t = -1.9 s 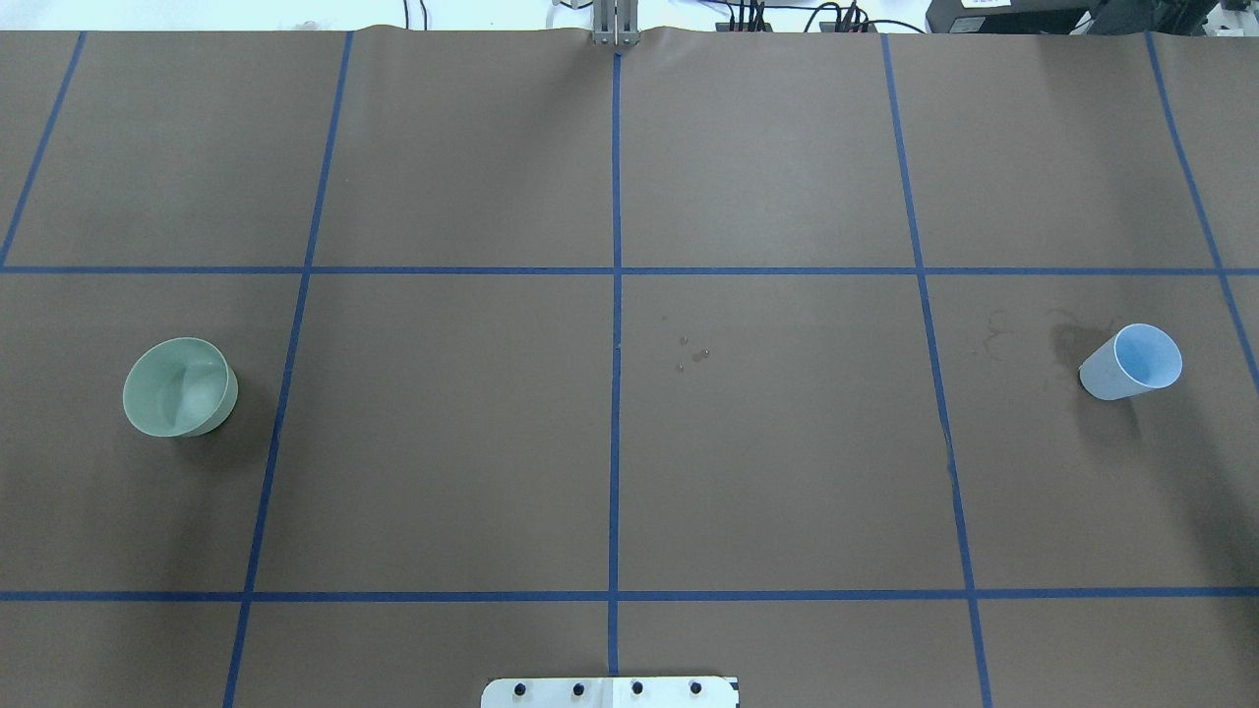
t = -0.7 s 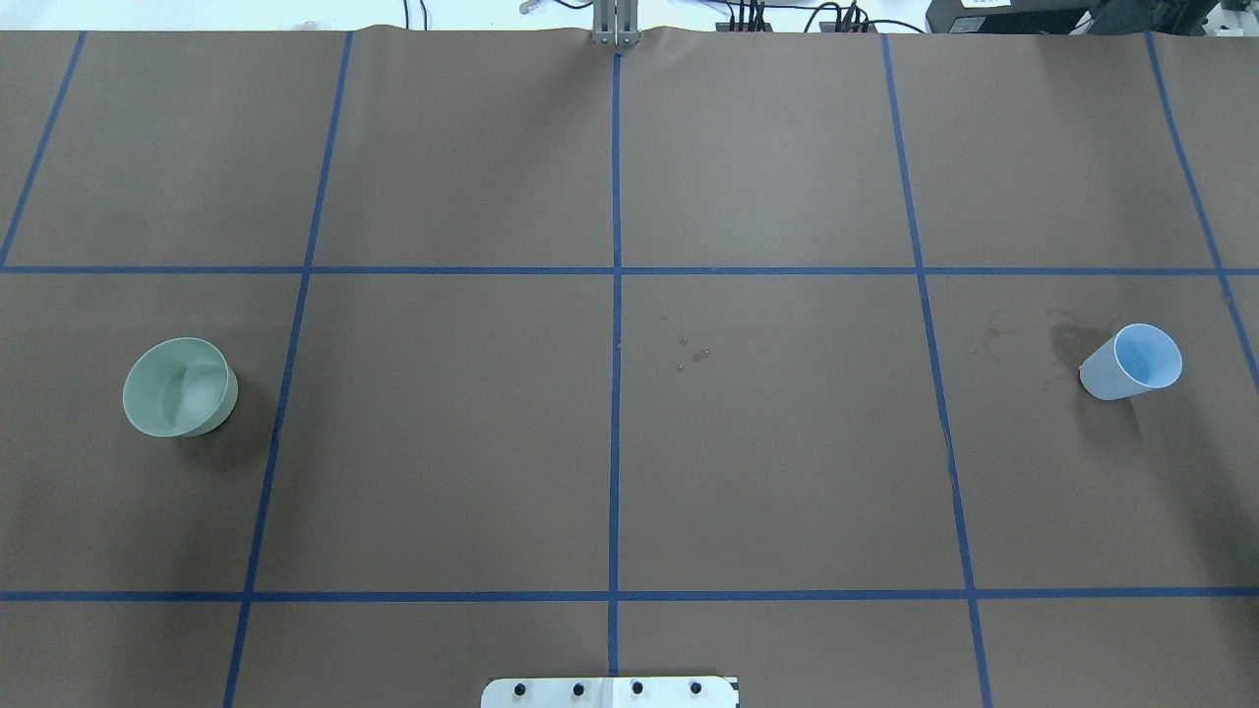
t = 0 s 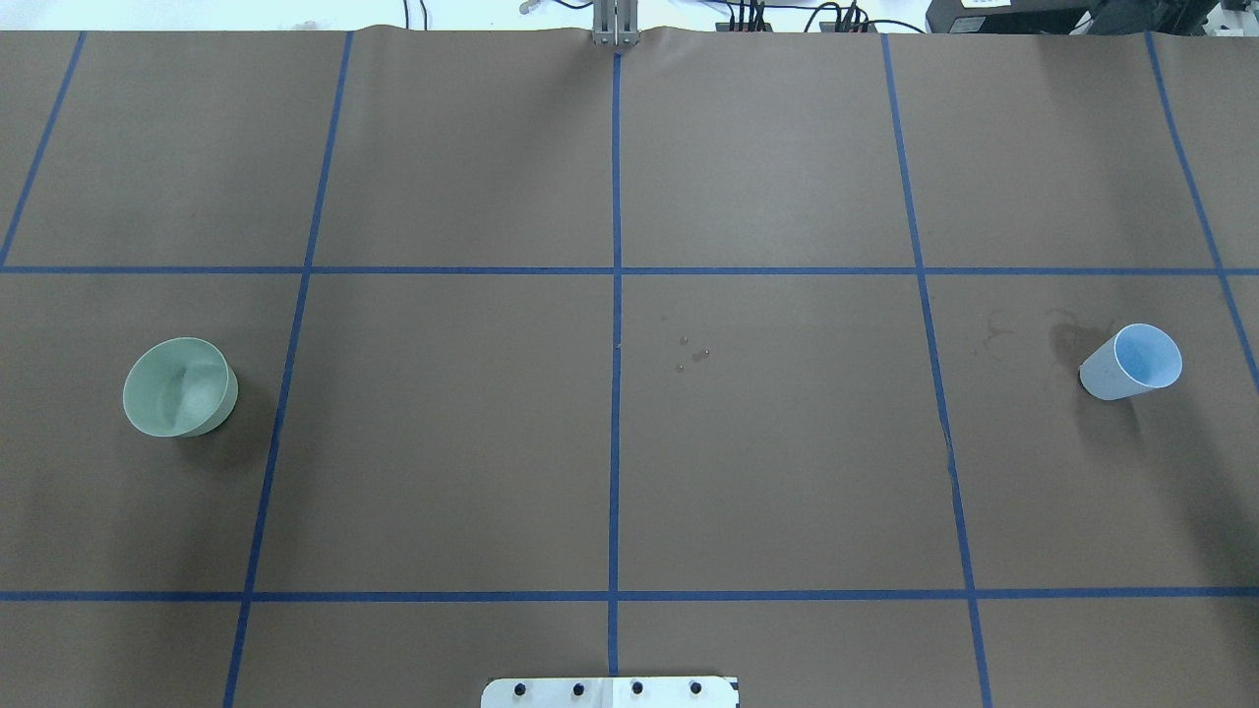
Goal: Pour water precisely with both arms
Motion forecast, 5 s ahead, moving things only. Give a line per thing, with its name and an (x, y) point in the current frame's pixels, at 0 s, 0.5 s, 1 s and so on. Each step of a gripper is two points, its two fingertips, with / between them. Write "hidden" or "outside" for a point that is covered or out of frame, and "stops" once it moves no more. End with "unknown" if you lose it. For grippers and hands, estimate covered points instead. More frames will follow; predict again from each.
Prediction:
pale green bowl: (181, 387) (181, 387) (181, 387) (181, 387) (189, 383) (253, 347) (429, 333) (557, 333) (603, 340) (620, 339) (616, 342)
robot's left gripper: outside outside/(7, 325) (42, 369)/(114, 374) (84, 377)/(152, 383) (129, 390)/(143, 391) (194, 360)/(195, 361) (374, 338)/(376, 338) (522, 353)/(523, 353) (566, 357)/(568, 356) stops

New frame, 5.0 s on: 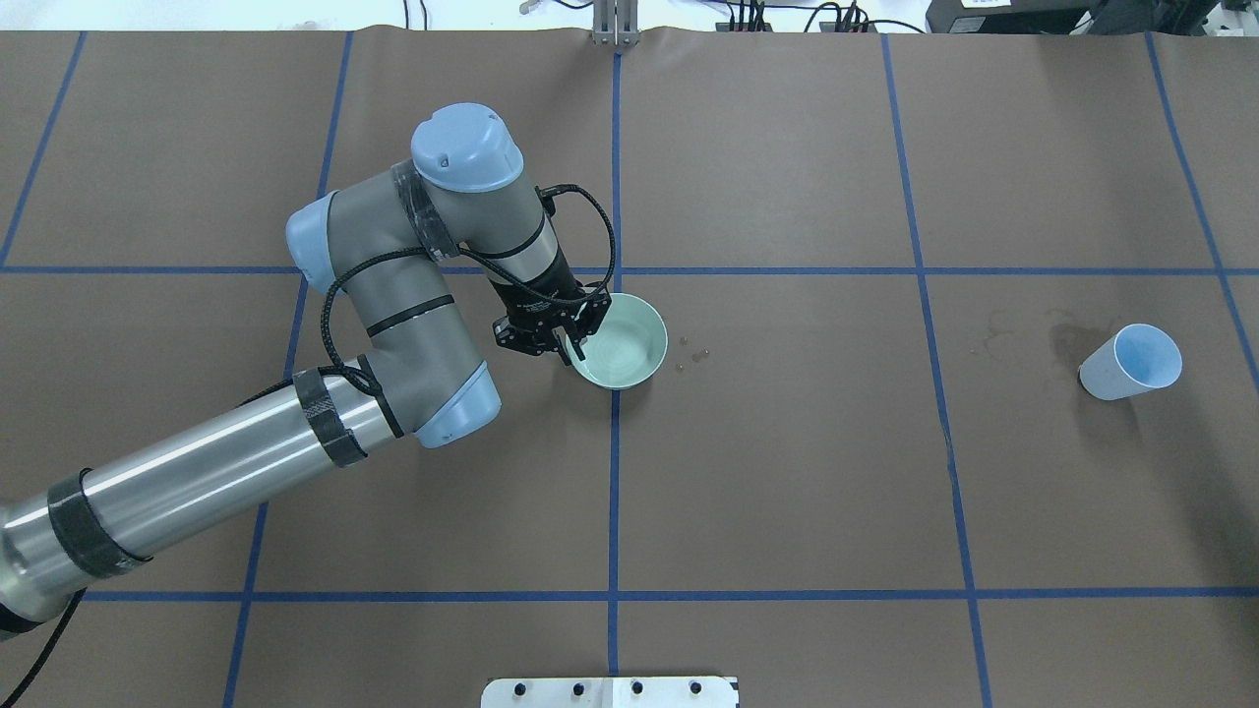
robot's left gripper: (566, 357)/(575, 354) (534, 334)/(598, 306) (429, 358)/(504, 323) (364, 362)/(439, 326) (360, 361)/(434, 325) (361, 359)/(435, 323) (361, 357)/(435, 321) stops
robot's right gripper: outside outside (1233, 363)/outside (1221, 409)/outside (1204, 418)/(1250, 383) (1185, 420)/(1230, 385) (1162, 420)/(1209, 381) (1138, 413)/(1186, 375) (1114, 396)/(1162, 359) (1102, 387)/(1148, 352) (1098, 383)/(1140, 351)

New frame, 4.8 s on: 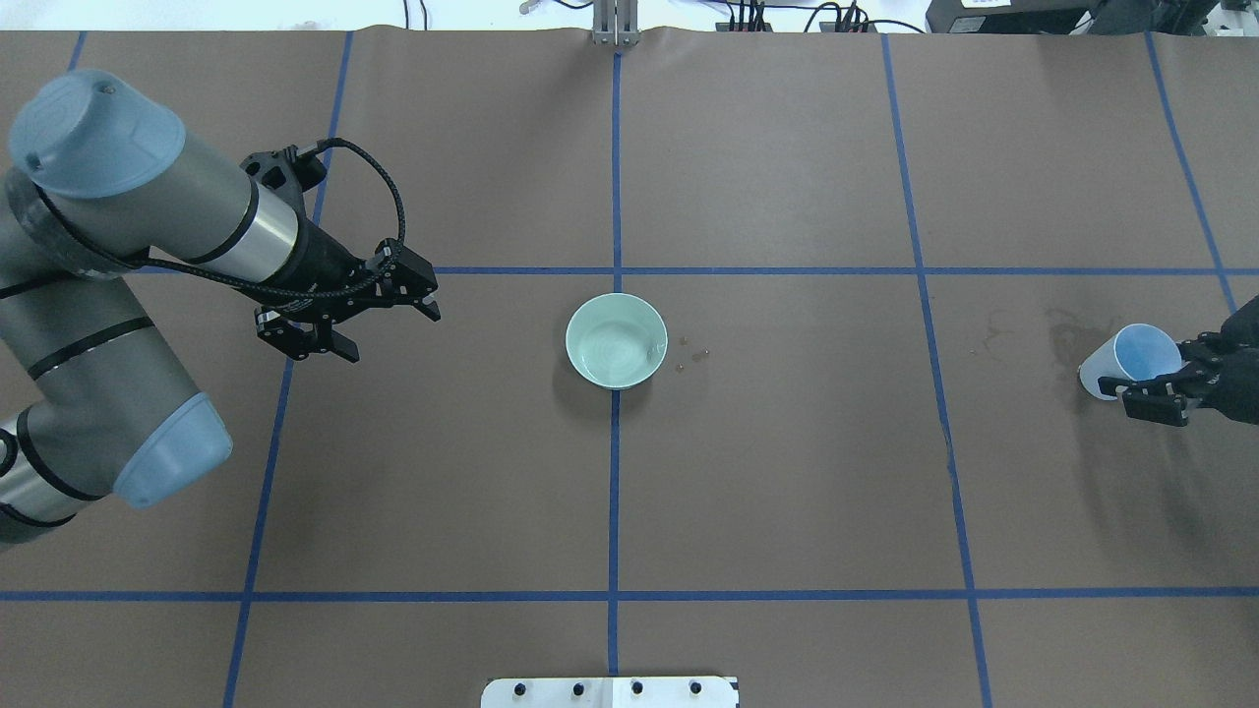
light blue cup: (1131, 364) (1124, 362) (1088, 332) (1019, 301) (901, 292) (775, 307) hidden hidden hidden hidden (683, 328)
robot's left gripper: (357, 351)/(431, 314) (356, 350)/(430, 313) (354, 346)/(427, 309) (346, 336)/(420, 299) (327, 313)/(399, 275) (305, 292)/(377, 255) (301, 290)/(373, 254) (298, 291)/(370, 255) (296, 291)/(368, 256) (295, 291)/(366, 256) (286, 292)/(357, 256)
robot's right gripper: (1099, 383)/(1141, 351) (1098, 379)/(1134, 351) (1060, 345)/(1095, 322) (978, 302)/(1024, 281) (814, 309)/(866, 284) (702, 347)/(751, 314) (671, 352)/(712, 312) (675, 359)/(704, 310) (667, 351)/(687, 297) (667, 345)/(682, 289) (673, 358)/(686, 301)

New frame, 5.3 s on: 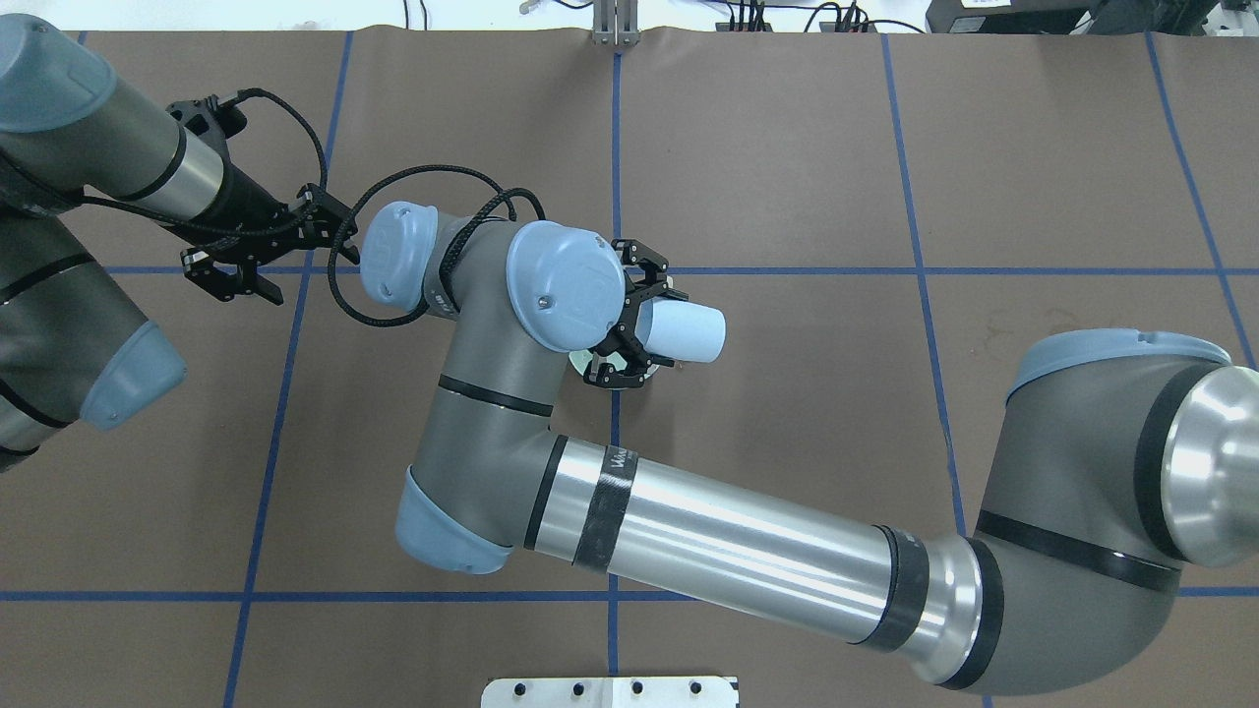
light blue cup: (681, 330) (689, 332) (697, 327) (690, 324) (728, 317) (849, 303) (931, 304) (1001, 310) (1052, 315) (1101, 330) (1140, 336)
robot's right gripper: (669, 362)/(681, 304) (679, 366)/(688, 307) (691, 359)/(698, 299) (685, 358)/(694, 298) (679, 347)/(697, 288) (813, 321)/(849, 273) (937, 309)/(989, 274) (971, 311)/(1031, 296) (1026, 322)/(1085, 316) (1064, 338)/(1118, 338) (1111, 342)/(1164, 342)

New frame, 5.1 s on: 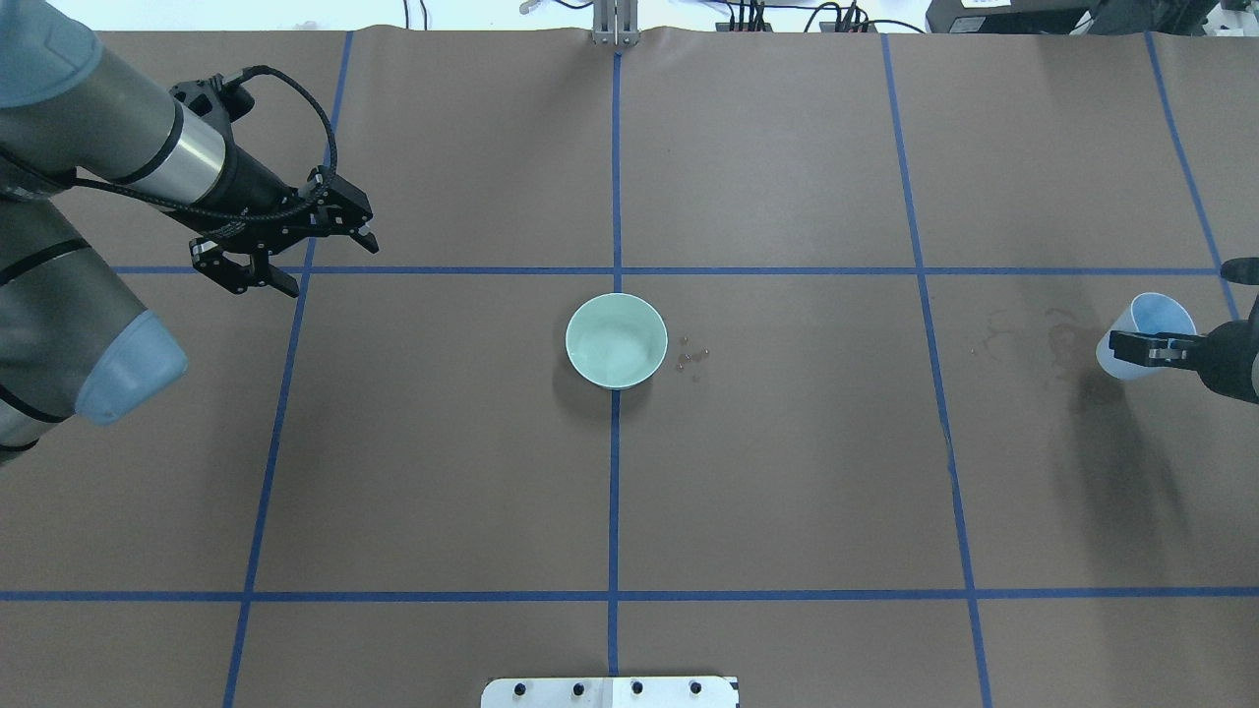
pale green bowl: (616, 342) (616, 342) (616, 342) (616, 342) (616, 342) (616, 342) (616, 342) (616, 342) (616, 342) (603, 330) (564, 304)
light blue cup: (1147, 336) (1131, 340) (1125, 353) (1121, 367) stops
robot's left gripper: (298, 288)/(369, 248) (298, 288)/(370, 247) (297, 288)/(369, 248) (296, 289)/(368, 248) (297, 288)/(369, 248) (307, 287)/(380, 247) (419, 319)/(493, 287) (511, 352)/(582, 329) (536, 365)/(597, 349) (564, 360)/(578, 356) (516, 318)/(518, 317)
robot's right gripper: (1112, 341)/(1165, 341) (1099, 341)/(1149, 346) (1088, 357)/(1139, 361) (1083, 362)/(1144, 366) (1082, 362)/(1152, 366) (1101, 364)/(1173, 368) (1139, 344)/(1210, 346) (1201, 278)/outside (1241, 252)/outside (1247, 253)/outside (1253, 250)/outside

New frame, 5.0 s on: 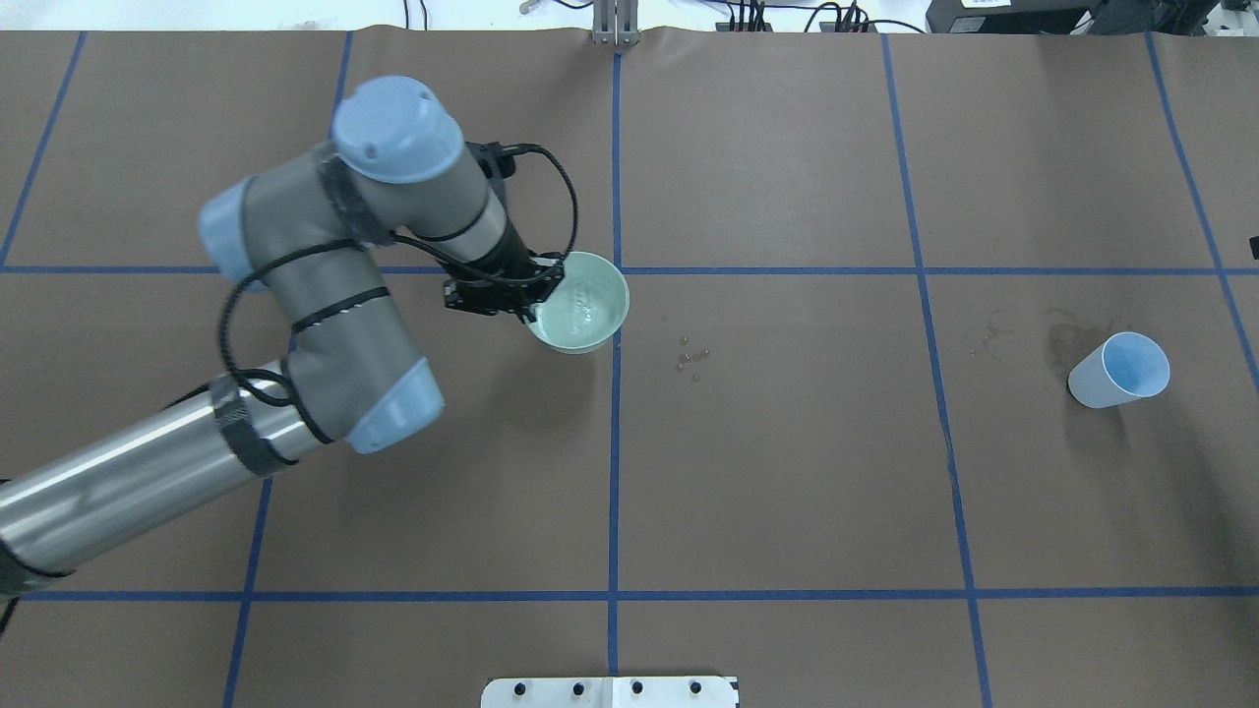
pale green bowl: (576, 303) (320, 321) (228, 340) (154, 359) (91, 376) stops
robot's left gripper: (524, 319)/(526, 318) (282, 325)/(284, 325) (71, 354)/(72, 354) (38, 374)/(40, 375) (42, 375)/(44, 375) (31, 374)/(51, 376) outside/(38, 331) outside outside outside outside
robot's right gripper: (1253, 250)/outside (1253, 251)/outside (1253, 254)/outside (1254, 258)/outside (1255, 259)/outside (1255, 258)/outside (1253, 256)/outside outside outside outside outside

